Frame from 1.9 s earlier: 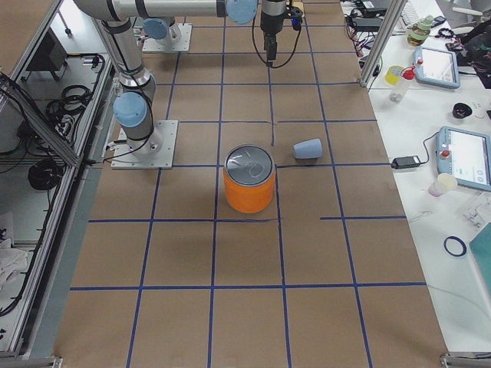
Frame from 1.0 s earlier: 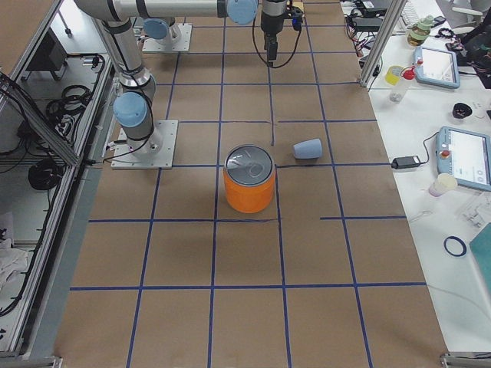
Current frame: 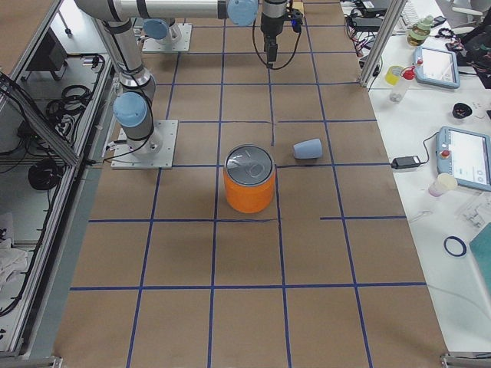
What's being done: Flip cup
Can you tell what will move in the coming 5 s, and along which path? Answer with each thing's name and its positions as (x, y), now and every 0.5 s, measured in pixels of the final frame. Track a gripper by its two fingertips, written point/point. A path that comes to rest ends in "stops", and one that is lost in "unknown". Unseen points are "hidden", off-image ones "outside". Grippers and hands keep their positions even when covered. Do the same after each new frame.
light blue cup: (308, 149) (308, 149) (308, 149) (308, 149) (308, 149) (308, 149) (308, 149) (308, 149) (311, 137) (315, 121) (305, 104)
robot's right gripper: (267, 53)/(269, 68) (269, 56)/(271, 72) (281, 76)/(281, 92) (302, 96)/(304, 112) (304, 119)/(308, 135) (304, 132)/(307, 148) (305, 139)/(308, 155) (306, 143)/(309, 159) (308, 142)/(311, 155) (311, 111)/(319, 122) (298, 80)/(312, 84)

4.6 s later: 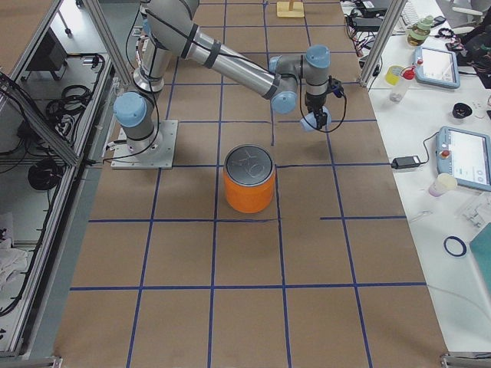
light blue cup: (315, 120) (304, 102) (293, 84) (281, 67) stops
robot's left gripper: outside outside outside outside outside outside outside outside/(274, 0) (278, 23)/(279, 23) (274, 41)/(276, 40) (274, 49)/(277, 47)
robot's right gripper: (310, 106)/(319, 117) (296, 77)/(311, 80) (282, 65)/(296, 64) (275, 66)/(289, 66) (271, 68)/(286, 68) (271, 63)/(288, 62) (277, 53)/(293, 59) (283, 62)/(292, 76) (272, 58)/(273, 72) stops

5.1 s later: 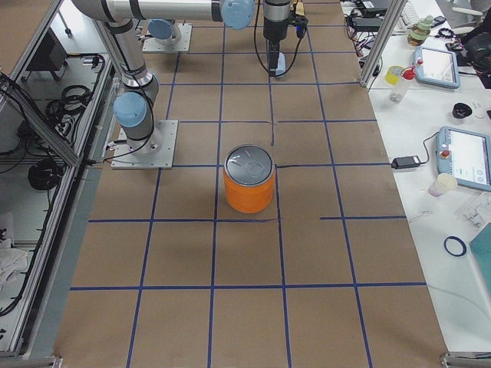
robot's left gripper: (275, 50)/(277, 48) (278, 55)/(281, 53) (279, 58)/(282, 55) (280, 59)/(283, 57) (283, 59)/(284, 58) (288, 51)/(289, 51) (294, 40)/(294, 40) (298, 23)/(298, 23) (298, 20)/(299, 21) (296, 25)/(296, 25) (296, 27)/(296, 28)

